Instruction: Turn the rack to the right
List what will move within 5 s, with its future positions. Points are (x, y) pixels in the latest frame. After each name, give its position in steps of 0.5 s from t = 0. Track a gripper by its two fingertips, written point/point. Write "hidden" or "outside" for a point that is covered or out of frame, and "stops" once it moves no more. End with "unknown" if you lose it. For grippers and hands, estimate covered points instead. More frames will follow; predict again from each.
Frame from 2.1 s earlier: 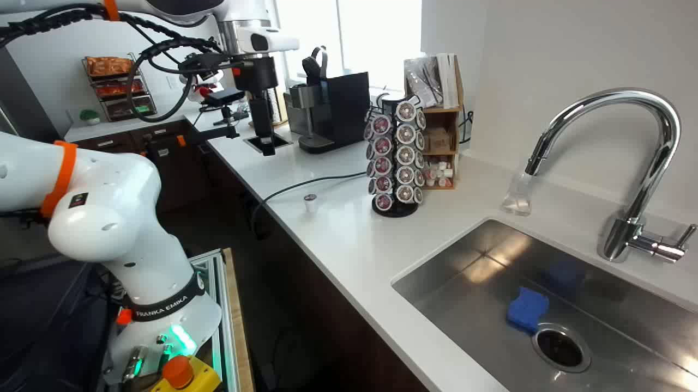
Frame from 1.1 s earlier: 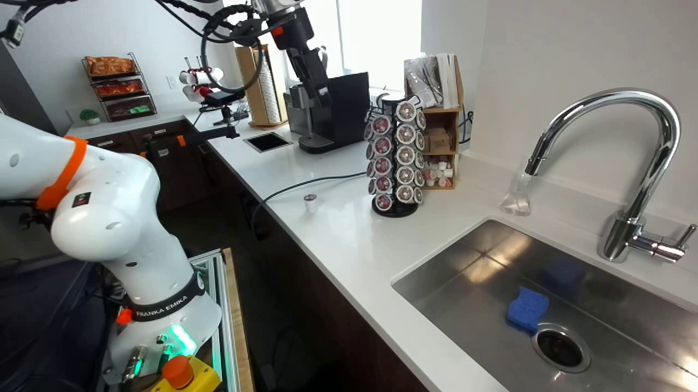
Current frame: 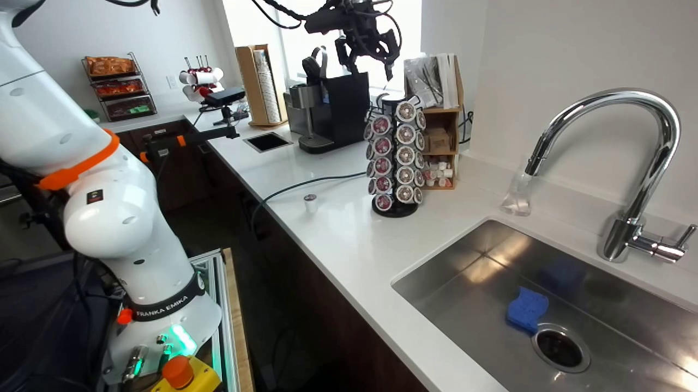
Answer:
gripper: (390, 80)/(359, 82) (395, 81)/(364, 83) (408, 90)/(376, 91) (406, 94)/(377, 95) (407, 98)/(380, 99) (408, 100)/(379, 101) (406, 102)/(382, 102) (407, 103)/(383, 101) (403, 103)/(384, 97) (401, 103)/(388, 96) (396, 102)/(387, 93)

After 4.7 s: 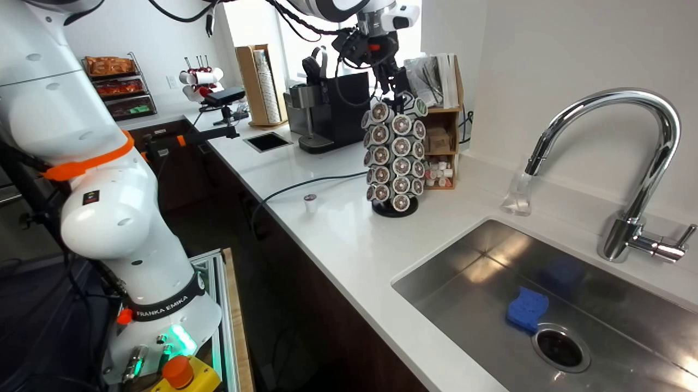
gripper: (399, 103)/(387, 95) (392, 101)/(384, 91) (380, 89)/(371, 76) (372, 78)/(357, 73) (378, 66)/(361, 63) (402, 80)/(392, 78) (400, 91)/(400, 91) stops

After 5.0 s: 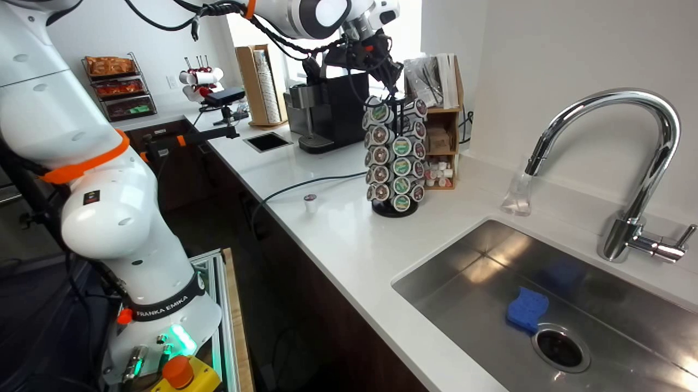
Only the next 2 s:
gripper: (395, 94)/(395, 94) (395, 94)/(395, 94) (391, 71)/(386, 71) (348, 72)/(332, 69) (343, 57)/(323, 57)

